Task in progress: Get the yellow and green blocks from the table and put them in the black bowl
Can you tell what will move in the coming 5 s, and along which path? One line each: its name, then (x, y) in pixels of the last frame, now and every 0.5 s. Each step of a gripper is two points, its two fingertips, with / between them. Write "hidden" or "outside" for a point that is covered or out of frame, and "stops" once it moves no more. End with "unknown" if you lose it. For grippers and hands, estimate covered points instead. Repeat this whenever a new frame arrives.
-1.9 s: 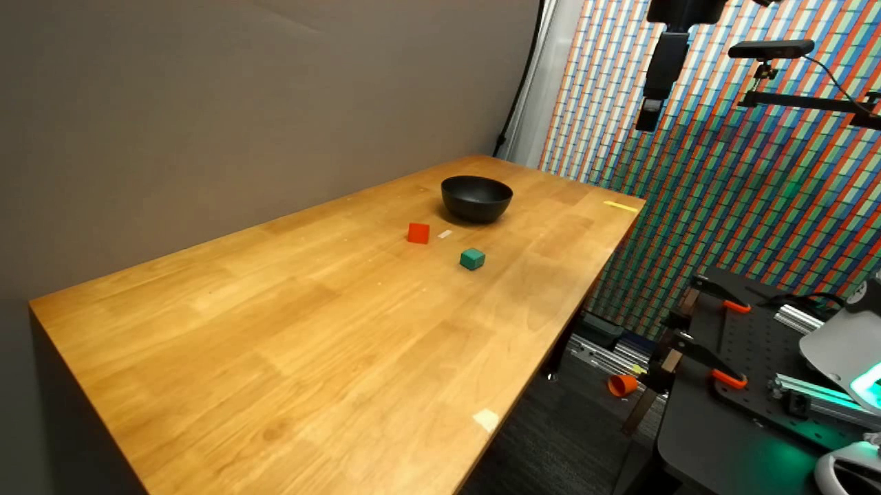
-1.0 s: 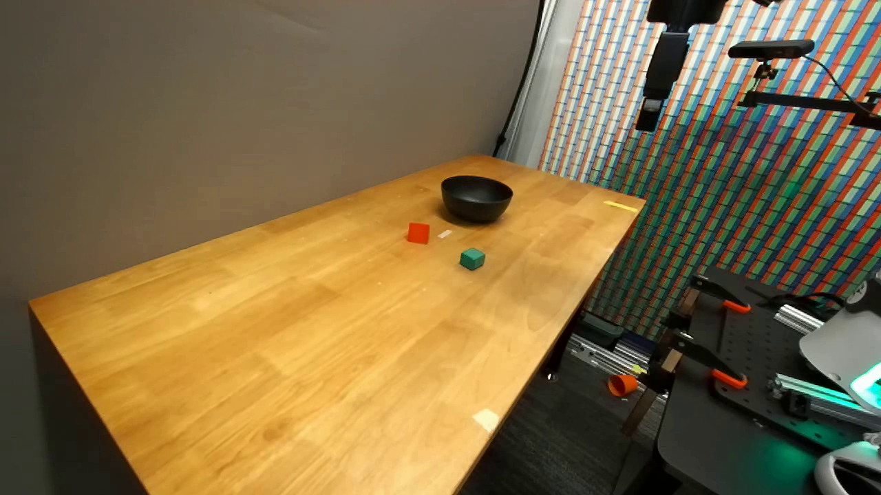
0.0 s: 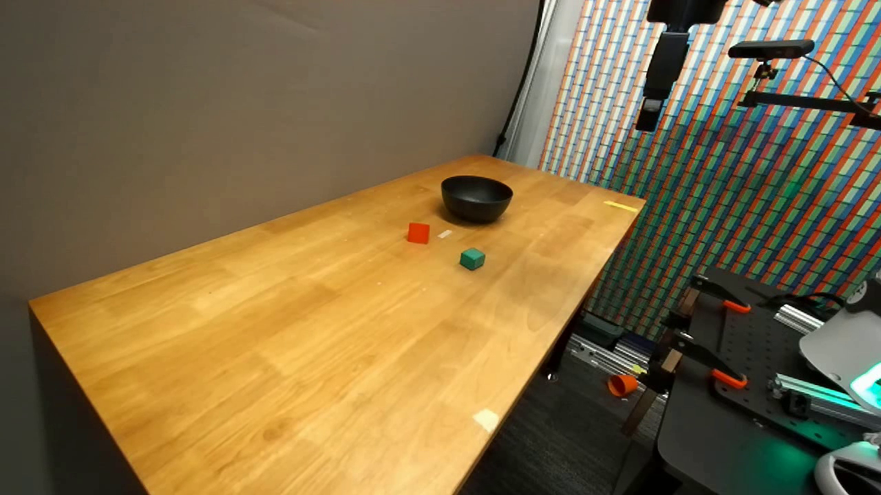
gripper: (649, 117)/(644, 129) (649, 117)/(644, 129) (649, 117)/(644, 129) (649, 117)/(644, 129) (649, 117)/(644, 129) (622, 127)/(614, 140) (530, 155)/(512, 173) (486, 201)/(465, 219) (486, 240)/(459, 256) (486, 261)/(460, 273) (478, 251)/(465, 261)

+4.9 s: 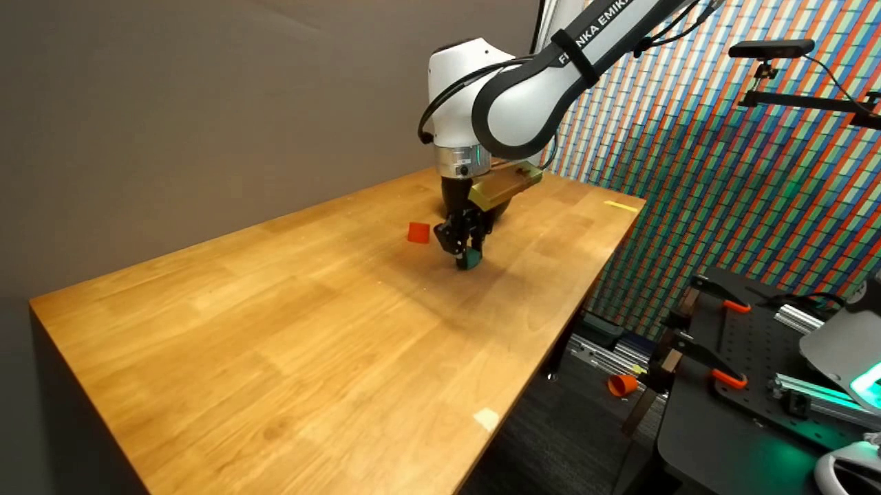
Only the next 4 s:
green block: (471, 258) (488, 198) (490, 156) (473, 195) (470, 198) stops
red block: (418, 234) (418, 234) (418, 234) (418, 234) (418, 234) (418, 234) (418, 231) (417, 225) (441, 157)
gripper: (476, 258)/(462, 267) (495, 189)/(483, 201) (497, 136)/(484, 147) (482, 167)/(462, 181) (454, 184)/(420, 195) (432, 198)/(396, 205) (435, 226)/(402, 236) (427, 223)/(406, 230) (449, 147)/(428, 159)

